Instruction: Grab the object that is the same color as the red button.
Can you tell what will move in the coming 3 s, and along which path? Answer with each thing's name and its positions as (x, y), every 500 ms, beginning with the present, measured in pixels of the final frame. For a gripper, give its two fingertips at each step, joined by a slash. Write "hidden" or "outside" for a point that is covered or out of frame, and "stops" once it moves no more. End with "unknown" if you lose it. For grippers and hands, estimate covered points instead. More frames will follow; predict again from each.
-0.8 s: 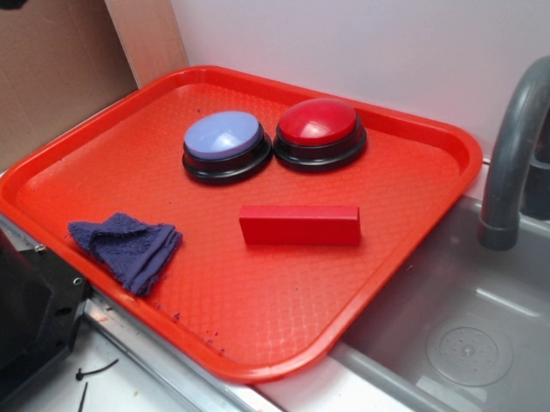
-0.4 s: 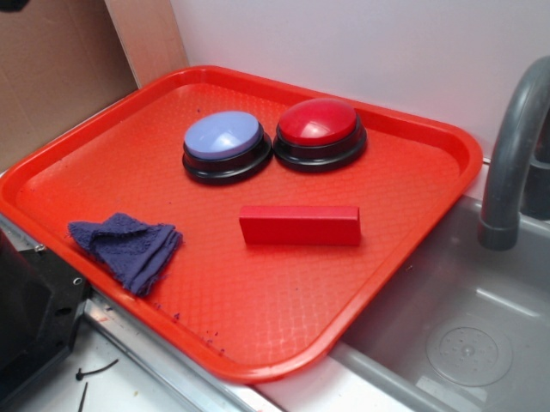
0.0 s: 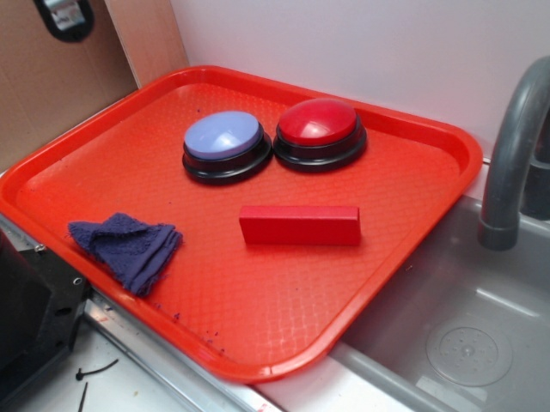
red rectangular block: (300, 225) (300, 225) (300, 225) (300, 225) (300, 222) (268, 169) (166, 53)
robot's right gripper: outside/(84, 26) (234, 60)/(215, 110) (283, 118)/(267, 169) (322, 189)/(313, 243) (329, 209)/(325, 250) (297, 181)/(296, 205) (185, 59)/(198, 73)

